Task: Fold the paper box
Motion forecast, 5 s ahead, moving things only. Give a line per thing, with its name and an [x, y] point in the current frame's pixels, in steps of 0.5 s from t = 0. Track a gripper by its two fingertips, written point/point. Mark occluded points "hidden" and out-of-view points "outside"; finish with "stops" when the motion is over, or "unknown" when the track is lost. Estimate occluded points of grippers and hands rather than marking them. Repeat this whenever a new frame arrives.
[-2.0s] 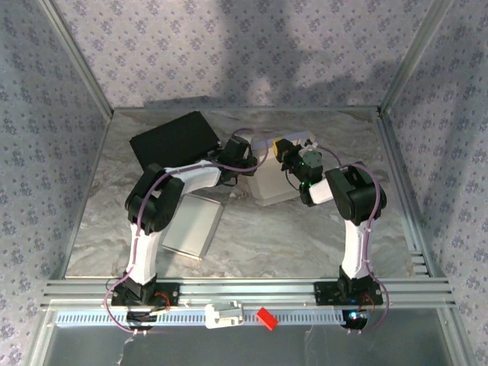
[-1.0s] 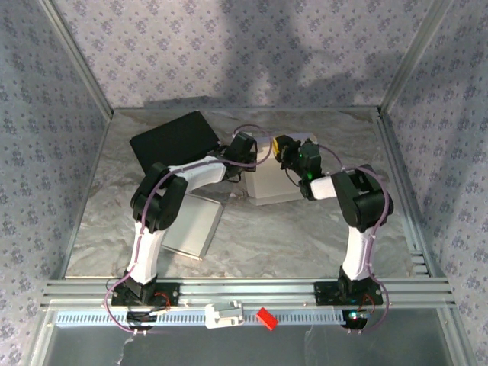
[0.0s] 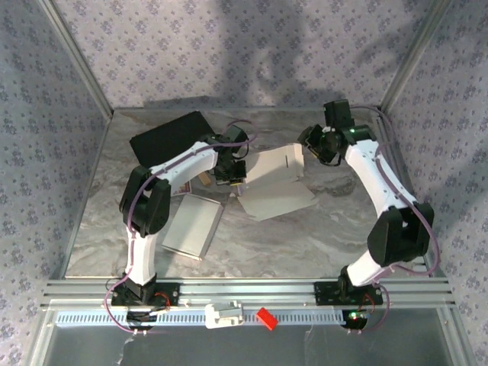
robot's right gripper: [302, 142]/[313, 152] [289, 146]/[301, 152] [283, 141]/[294, 146] [281, 149]/[291, 154] [283, 147]/[292, 153] [295, 177]/[302, 182] [295, 183]/[304, 188] [295, 181]/[303, 186] [293, 178]/[298, 182] [287, 179]/[291, 182] [297, 148]/[305, 153]

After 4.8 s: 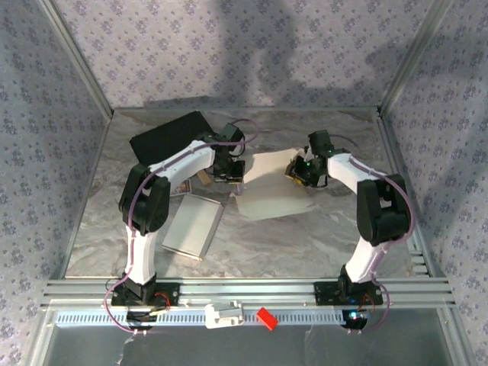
lavender and cream paper box: [273, 184] [270, 163] [270, 154] [267, 157] [267, 158] [266, 160] [266, 162] [267, 164] [268, 167] [270, 169] [274, 172]
robot's left gripper: [237, 182]/[237, 182] [235, 168]/[236, 167] [240, 161]/[241, 160] [239, 163]/[240, 163] [239, 163]/[239, 163] [239, 164]/[239, 164] [238, 165]/[238, 164] [238, 165]/[238, 165] [238, 166]/[238, 166] [238, 169]/[238, 169] [240, 173]/[241, 173]
robot's right gripper: [287, 175]/[294, 179] [323, 121]/[328, 127] [306, 120]/[308, 124] [299, 124]/[301, 127] [294, 127]/[298, 129] [289, 131]/[295, 133] [287, 137]/[295, 137] [284, 142]/[294, 140] [285, 145]/[296, 142] [291, 149]/[296, 147] [296, 151]/[299, 150]

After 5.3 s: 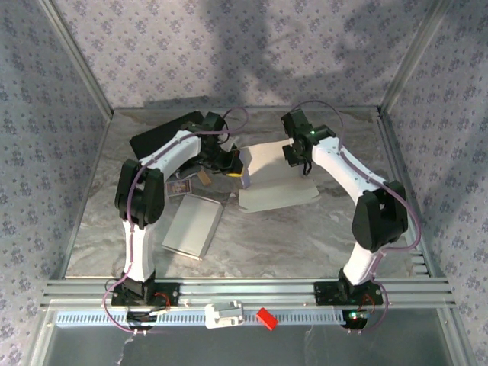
lavender and cream paper box: [276, 176] [275, 183] [275, 188] [276, 192] [277, 194] [276, 194] [276, 194] [273, 191] [268, 196] [264, 198] [263, 197]
robot's left gripper: [242, 175]/[242, 175] [240, 177]/[241, 177] [245, 191]/[245, 191] [245, 195]/[245, 195] [245, 195]/[246, 195] [245, 194]/[246, 194] [245, 194]/[246, 194] [244, 191]/[247, 191] [242, 191]/[243, 190] [238, 188]/[239, 188] [234, 186]/[240, 186]
robot's right gripper: [296, 157]/[301, 156] [297, 162]/[297, 162] [300, 179]/[301, 179] [298, 181]/[302, 181] [299, 182]/[301, 182] [302, 182]/[303, 182] [302, 185]/[303, 185] [300, 188]/[301, 188] [298, 188]/[299, 188] [295, 190]/[296, 190] [295, 191]/[295, 191]

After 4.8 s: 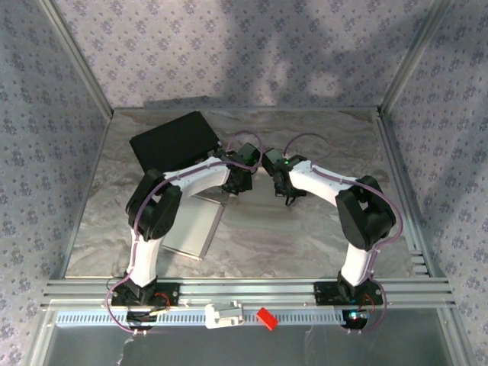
lavender and cream paper box: [262, 197] [263, 196] [263, 195] [264, 194] [264, 194] [263, 193] [265, 194] [271, 197] [273, 197] [274, 197] [277, 192]
robot's left gripper: [238, 187]/[239, 187] [234, 184]/[241, 184] [238, 182]/[241, 182] [236, 182]/[237, 182] [237, 181]/[239, 181] [238, 183]/[241, 183] [240, 185]/[242, 185] [244, 190]/[245, 190] [245, 189]/[246, 189] [243, 189]/[249, 190] [248, 175]/[265, 176]
robot's right gripper: [294, 191]/[295, 191] [295, 191]/[296, 191] [295, 190]/[296, 190] [294, 190]/[295, 190] [294, 190]/[295, 190] [295, 191]/[296, 191] [297, 193]/[298, 193] [294, 189]/[305, 191] [302, 191]/[304, 191] [304, 192]/[305, 192] [305, 194]/[306, 194]

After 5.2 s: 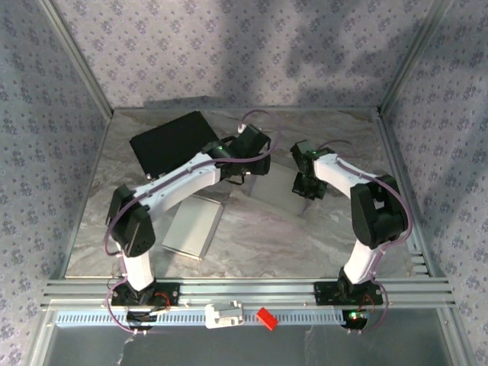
lavender and cream paper box: [278, 188] [284, 184] [286, 182] [286, 182] [287, 181] [287, 182] [287, 186] [284, 190] stops
robot's left gripper: [244, 161]/[263, 163] [218, 149]/[239, 150] [217, 192]/[233, 192] [227, 190]/[240, 190] [220, 183]/[233, 183] [200, 196]/[213, 194] [197, 201]/[210, 199] [198, 211]/[211, 211] [197, 216]/[210, 216] [206, 208]/[222, 209] [229, 185]/[245, 191]
robot's right gripper: [307, 197]/[308, 197] [305, 210]/[305, 211] [298, 211]/[298, 212] [300, 195]/[303, 208] [266, 142]/[282, 149] [257, 163]/[269, 164] [273, 156]/[273, 157] [290, 160]/[291, 160] [290, 160]/[291, 163] [302, 134]/[309, 148] [327, 151]/[341, 154]

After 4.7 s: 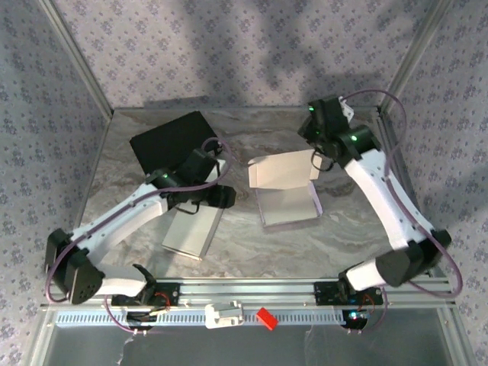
lavender and cream paper box: [285, 190] [285, 190] [285, 190] [285, 190] [283, 187] [281, 181] [276, 169] [271, 163] [274, 160] [274, 162] [277, 164]
robot's left gripper: [215, 196]/[232, 199] [233, 178]/[248, 185] [240, 171]/[252, 178] [245, 172]/[251, 175] [248, 173]/[250, 174] [247, 168]/[248, 168] [247, 155]/[248, 155] [245, 148]/[246, 148] [246, 154]/[247, 154] [246, 159]/[247, 159] [248, 161]/[249, 161]
robot's right gripper: [309, 128]/[322, 138] [319, 164]/[334, 162] [319, 168]/[330, 163] [316, 161]/[323, 158] [315, 163]/[318, 162] [312, 159]/[312, 159] [306, 151]/[306, 151] [301, 151]/[301, 151] [302, 154]/[302, 154] [301, 159]/[302, 159] [294, 164]/[311, 169]

